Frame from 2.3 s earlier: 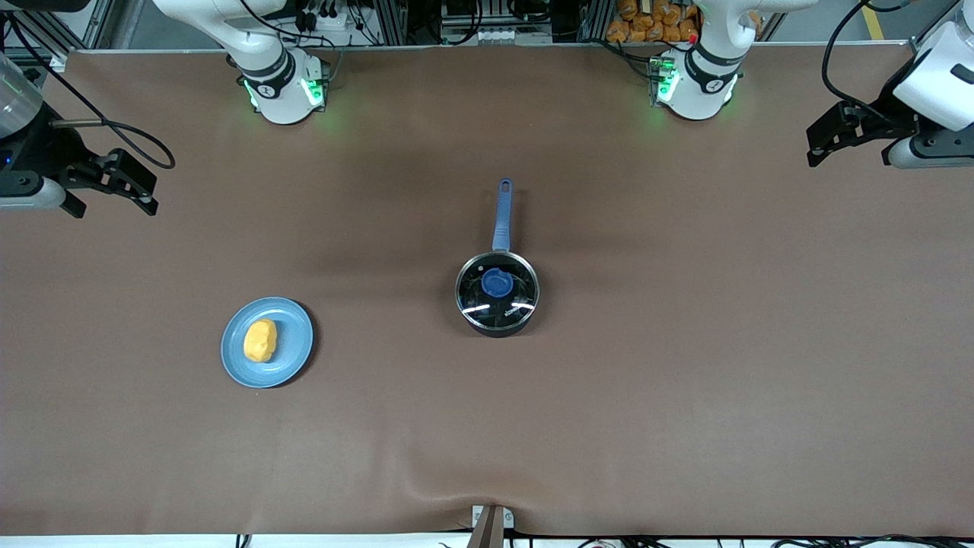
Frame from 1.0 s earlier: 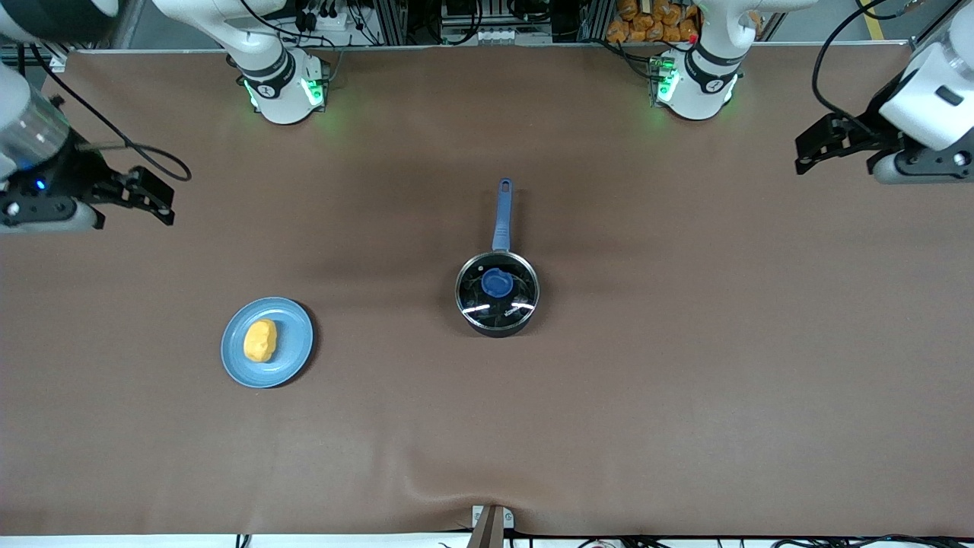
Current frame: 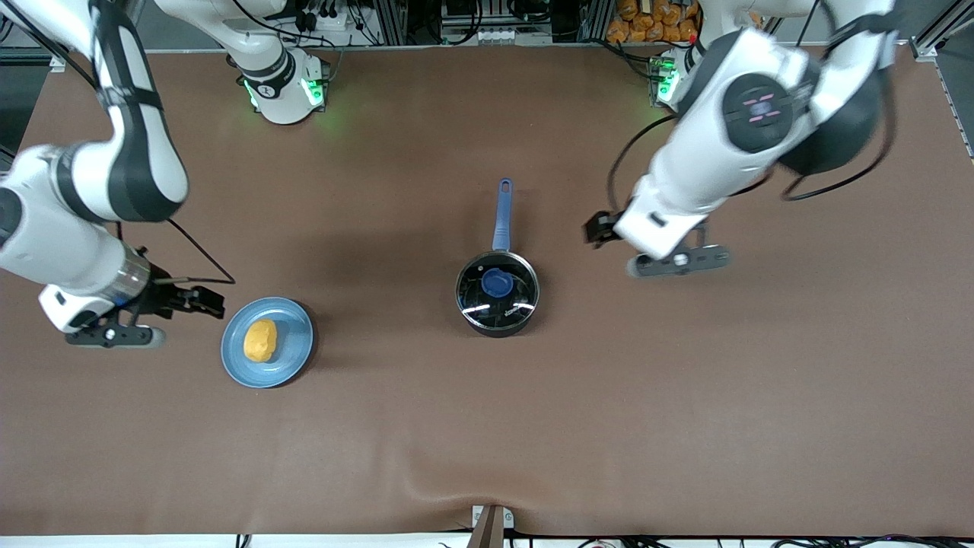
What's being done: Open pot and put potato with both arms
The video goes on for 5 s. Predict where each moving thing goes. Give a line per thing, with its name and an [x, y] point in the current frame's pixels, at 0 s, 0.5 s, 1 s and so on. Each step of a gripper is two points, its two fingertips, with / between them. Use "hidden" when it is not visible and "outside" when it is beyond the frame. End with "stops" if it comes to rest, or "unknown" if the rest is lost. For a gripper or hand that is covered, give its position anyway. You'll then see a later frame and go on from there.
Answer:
yellow potato: [260, 339] [260, 339] [260, 339] [259, 339] [247, 335] [230, 324] [231, 323] [231, 323] [231, 323] [231, 324] [249, 323]
glass lid with blue knob: [498, 291] [498, 291] [498, 291] [498, 291] [498, 291] [498, 291] [498, 291] [497, 292] [496, 294] [512, 301] [594, 312]
robot's left gripper: [595, 245]/[647, 238] [516, 273]/[563, 259] [500, 289]/[536, 261] [490, 295]/[513, 260] [487, 307]/[508, 272] [487, 308]/[508, 272] [488, 308]/[509, 273] [488, 307]/[508, 275] [491, 303]/[505, 281] [493, 308]/[508, 286] [584, 319]/[605, 296]
robot's right gripper: [174, 315]/[221, 315] [208, 335]/[251, 335] [232, 347]/[272, 347] [242, 348]/[277, 348] [234, 344]/[258, 343] [222, 334]/[248, 333] [223, 334]/[248, 333] [222, 334]/[248, 333] stops

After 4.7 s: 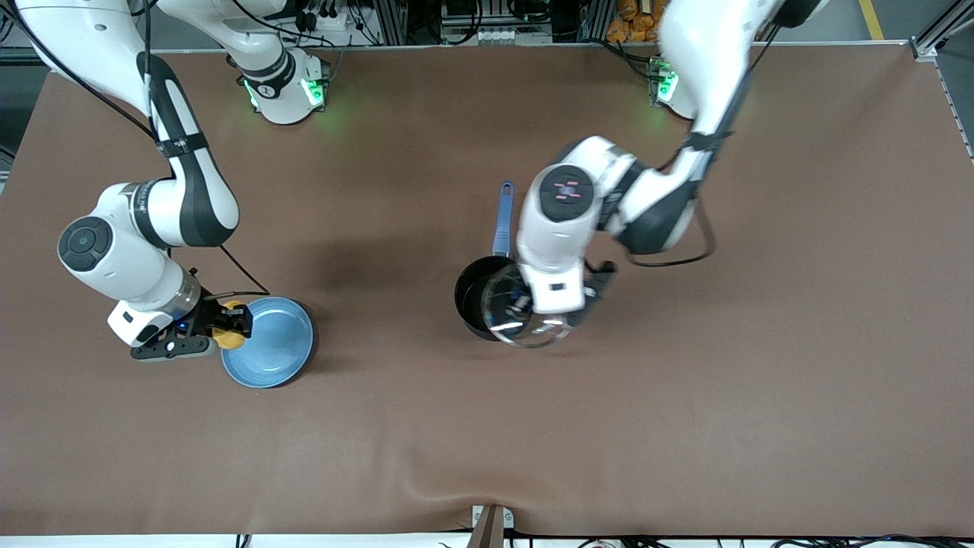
yellow potato: [230, 324] [268, 322] [379, 288] hidden hidden hidden hidden [492, 311] stops
glass lid with blue knob: [527, 306] [657, 318] [745, 318] [761, 317] [744, 318] [728, 317] stops
robot's left gripper: [520, 313]/[537, 290] [652, 328]/[676, 309] [744, 326]/[769, 315] [760, 320]/[784, 314] [738, 320]/[761, 317] [720, 318]/[748, 315] [726, 321]/[764, 315] [746, 290]/[793, 284] [789, 244]/[846, 238] [803, 226]/[865, 221] [809, 193]/[873, 186]
robot's right gripper: [221, 336]/[247, 333] [251, 339]/[278, 334] [381, 302]/[409, 303] [460, 298]/[486, 302] [482, 304]/[507, 306] [481, 307]/[505, 309] [480, 308]/[505, 310] [476, 308]/[508, 310] [472, 309]/[505, 313] [404, 273]/[448, 277] [190, 226]/[252, 223]

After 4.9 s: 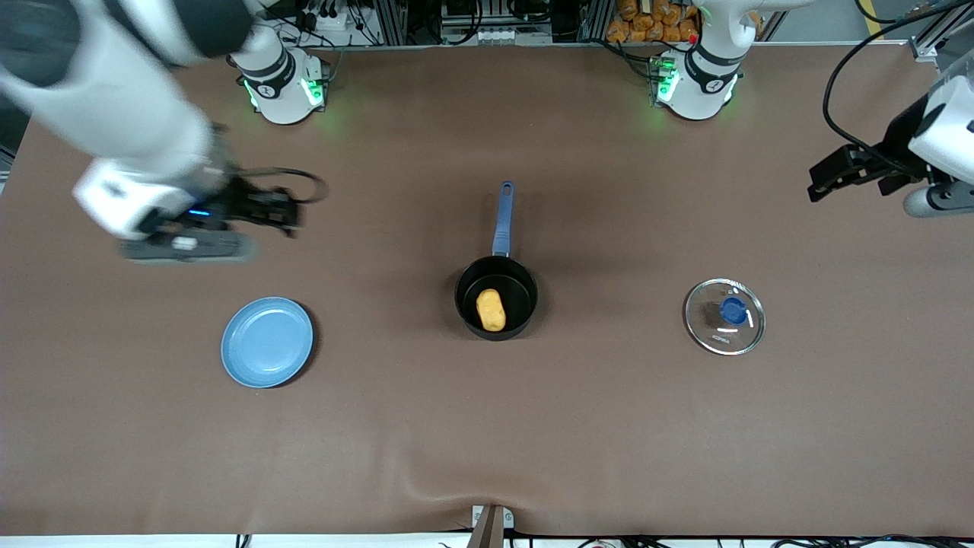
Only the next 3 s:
robot's left gripper: [813, 198]/[877, 191] [805, 184]/[869, 177] [811, 167]/[873, 159] [799, 167]/[862, 161] [803, 169]/[865, 162] [805, 168]/[868, 161] [811, 169]/[875, 161]
robot's right gripper: [236, 234]/[292, 232] [101, 211]/[167, 209] [49, 194]/[116, 193] [80, 195]/[140, 195] [89, 190]/[148, 188] [87, 199]/[147, 197] [52, 192]/[114, 191]

